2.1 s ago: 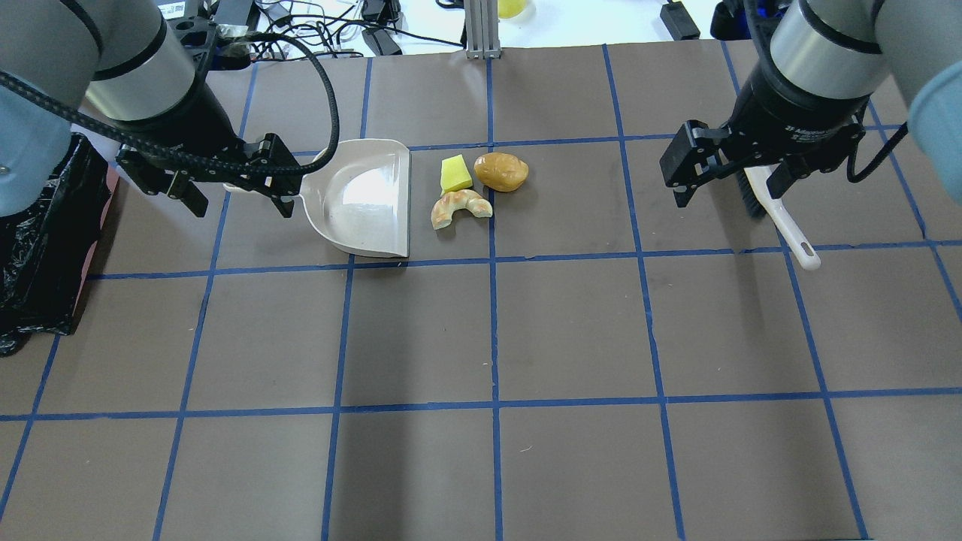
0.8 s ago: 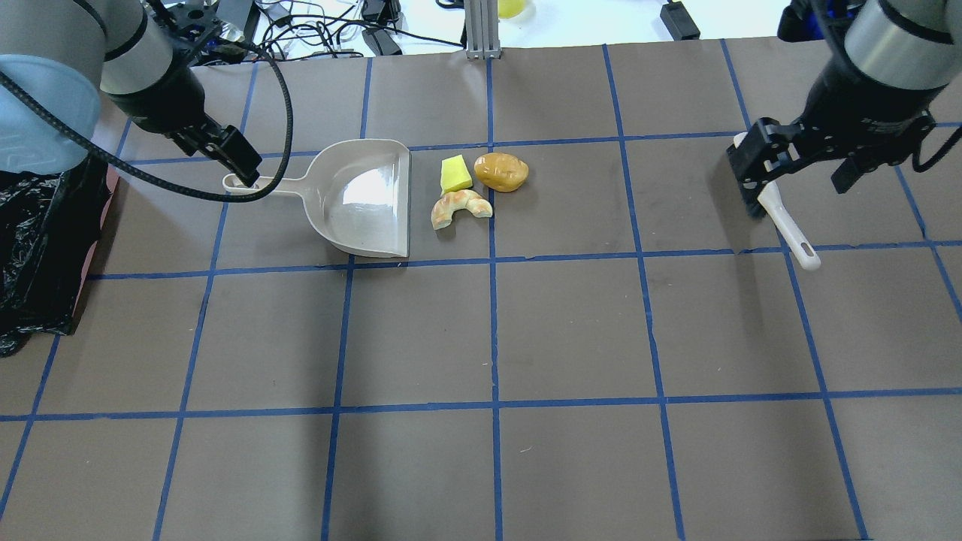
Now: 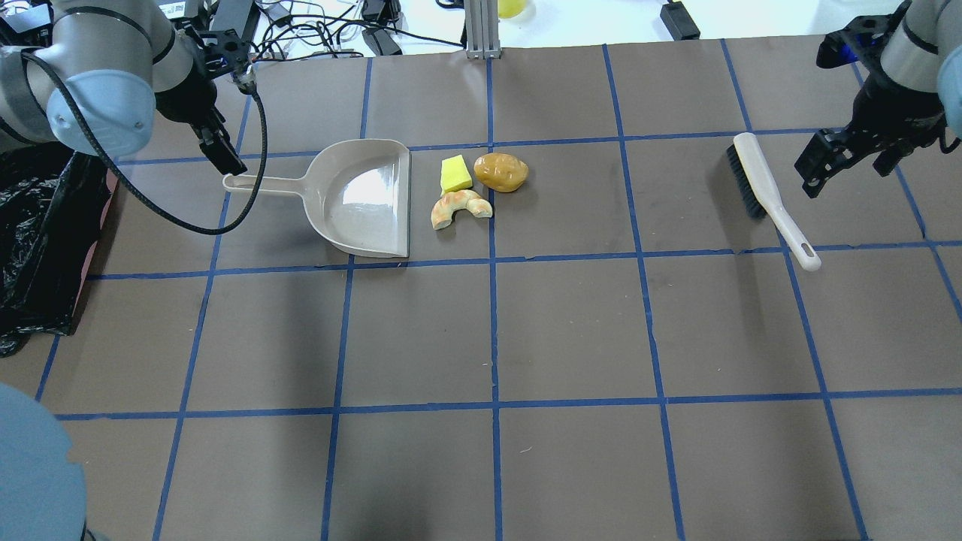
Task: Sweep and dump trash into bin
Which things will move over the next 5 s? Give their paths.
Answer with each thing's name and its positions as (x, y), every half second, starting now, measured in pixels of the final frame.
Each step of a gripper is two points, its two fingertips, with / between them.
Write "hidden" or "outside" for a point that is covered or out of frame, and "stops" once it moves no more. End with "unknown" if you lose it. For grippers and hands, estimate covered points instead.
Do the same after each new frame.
white brush with black bristles: (768, 194) (768, 194) (768, 194) (768, 194) (768, 194) (768, 194) (768, 194) (761, 186) (717, 171) (652, 165) (591, 178)
robot's left gripper: (221, 128)/(241, 173) (254, 129)/(261, 173) (274, 146)/(278, 187) (270, 158)/(272, 199) (266, 170)/(267, 211) (265, 171)/(263, 211) (268, 173)/(266, 213) (269, 187)/(268, 217) (267, 193)/(267, 209) stops
robot's right gripper: (810, 192)/(876, 173) (800, 211)/(857, 196) (787, 233)/(839, 219) (778, 242)/(828, 229) (779, 242)/(822, 231) (780, 242)/(818, 232) (791, 242)/(805, 238) (786, 236)/(800, 233) (734, 216)/(749, 214) (650, 212)/(666, 212) (585, 226)/(601, 227)

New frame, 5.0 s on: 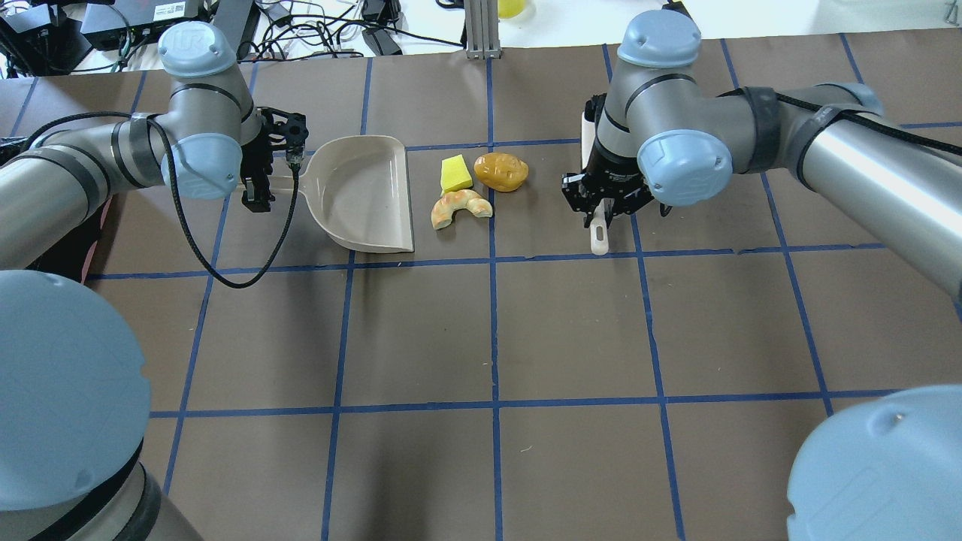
white brush with black bristles: (594, 177) (545, 194) (506, 204) (465, 206) (420, 210) (386, 221) (373, 221) (370, 216) (411, 190) (446, 173) (452, 162)
yellow sponge piece: (455, 173) (455, 173) (438, 176) (417, 176) (377, 165) hidden hidden hidden hidden (361, 162) (361, 162)
brown potato: (501, 171) (501, 171) (477, 171) (446, 160) hidden hidden hidden (410, 152) stops
curved bread piece: (460, 207) (460, 207) (459, 207) (433, 206) (392, 201) hidden hidden hidden hidden (352, 203) (352, 203)
robot's right gripper: (588, 224)/(603, 226) (537, 243)/(552, 244) (499, 251)/(514, 253) (454, 252)/(469, 255) (407, 255)/(422, 259) (365, 263)/(380, 267) (330, 270)/(346, 275) (352, 255)/(368, 260) (398, 231)/(414, 235) (440, 219)/(456, 221) (460, 213)/(475, 213)

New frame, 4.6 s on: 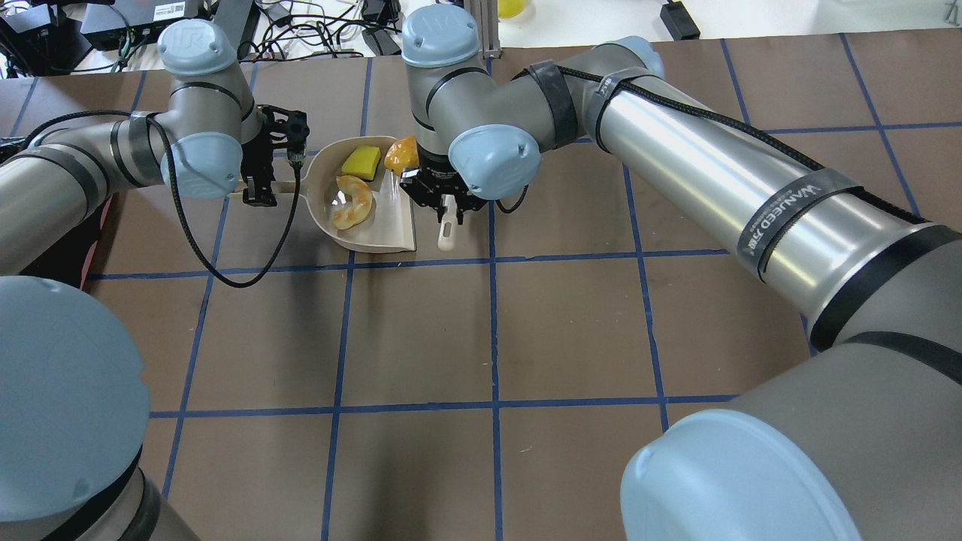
beige dustpan: (350, 194) (350, 194) (350, 194) (350, 194) (350, 194) (352, 195) (352, 193) (347, 184) (304, 167) (187, 150) (78, 151)
white brush with black bristles: (449, 173) (453, 160) (455, 149) (443, 153) (420, 167) (402, 182) (443, 156) (535, 125) (641, 122) (709, 136) (753, 155)
yellow sponge piece: (361, 162) (361, 162) (361, 162) (361, 162) (358, 164) (342, 172) (342, 172) (338, 164) (297, 147) (183, 129) (105, 117)
brown potato: (404, 155) (406, 156) (407, 156) (404, 157) (391, 161) (373, 173) (374, 172) (369, 163) (328, 145) (217, 123) (101, 123)
curved bread piece: (352, 203) (352, 203) (352, 203) (352, 203) (352, 204) (347, 212) (348, 212) (343, 205) (303, 190) (188, 173) (110, 162)
robot's left gripper: (272, 191)/(272, 207) (272, 193)/(272, 208) (272, 193)/(272, 208) (272, 193)/(272, 208) (273, 193)/(272, 209) (273, 195)/(273, 210) (273, 194)/(273, 210) (277, 191)/(277, 206) (236, 171)/(237, 187) (116, 134)/(115, 150) outside
robot's right gripper: (444, 219)/(460, 220) (460, 211)/(475, 211) (453, 198)/(468, 198) (446, 201)/(460, 200) (422, 218)/(436, 216) (400, 237)/(415, 234) (440, 206)/(455, 205) (534, 178)/(550, 178) (658, 164)/(675, 164) (753, 175)/(769, 175) (760, 209)/(775, 209)

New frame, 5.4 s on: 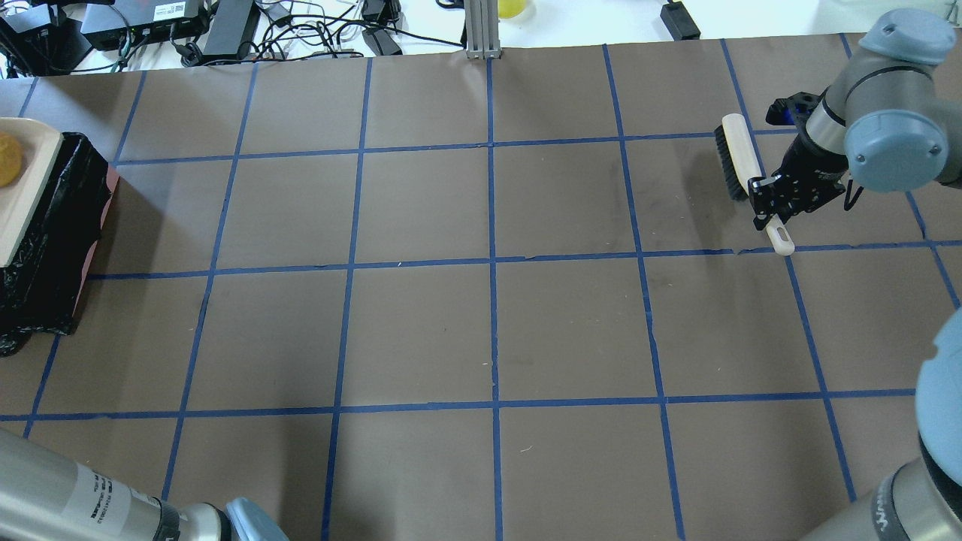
white brush with black bristles: (750, 177) (758, 185) (767, 191) stops
brown potato: (2, 158) hidden hidden hidden hidden hidden (36, 192) (50, 184) (57, 180) stops
robot's right gripper: (759, 226)/(774, 225) (770, 234)/(785, 233) (779, 238)/(795, 237) (783, 241)/(798, 240) (780, 241)/(799, 241) (770, 233)/(826, 232) (801, 202)/(867, 199) (780, 169)/(852, 167) (738, 167)/(812, 163) (695, 174)/(768, 164) (689, 175)/(764, 163)

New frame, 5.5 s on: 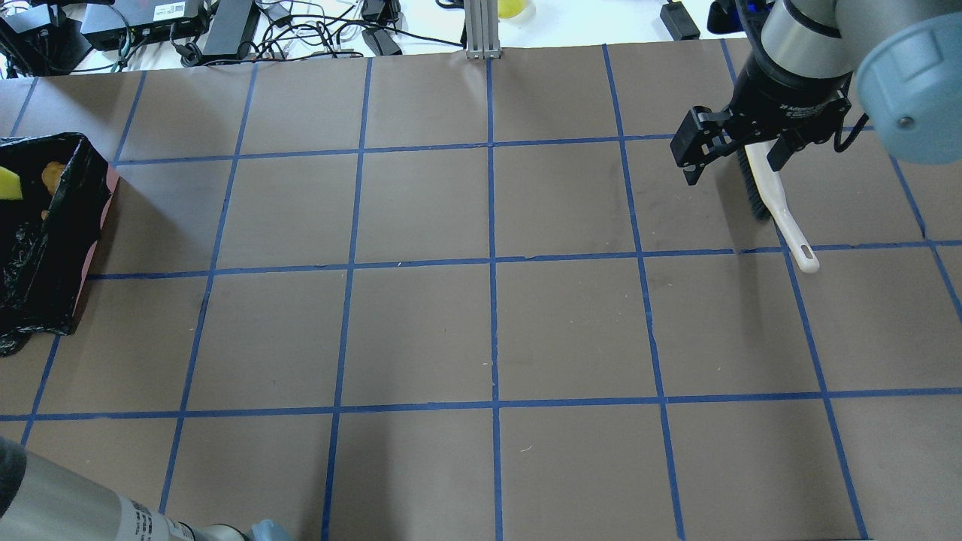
beige dustpan: hidden hidden hidden hidden (85, 144) (185, 121) (245, 143) (306, 165) (342, 179) (351, 183) (349, 186)
yellow sponge piece: (6, 183) (16, 225) (20, 240) stops
robot's left gripper: outside outside outside outside outside (86, 128)/(87, 147) (188, 138)/(185, 155) (232, 146)/(226, 162) (271, 155)/(266, 170) (279, 166)/(274, 181) (274, 167)/(269, 182)

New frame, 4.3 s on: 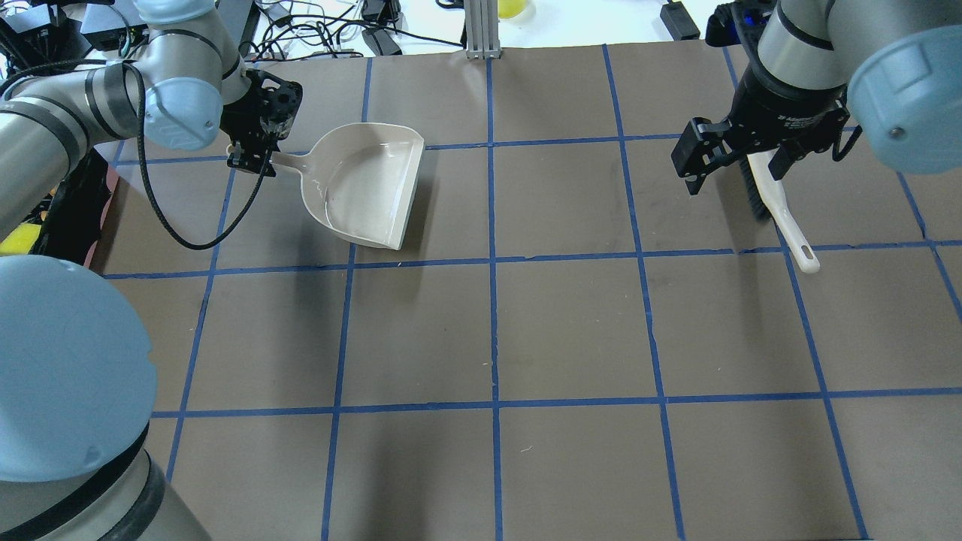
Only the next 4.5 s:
robot's left gripper: (277, 162)/(271, 177) (276, 167)/(270, 182) (276, 168)/(270, 183) (273, 170)/(268, 185) (274, 164)/(267, 196) (260, 134)/(264, 175) (228, 134)/(258, 172) (180, 149)/(237, 173) (144, 167)/(221, 180) (159, 176)/(244, 184)

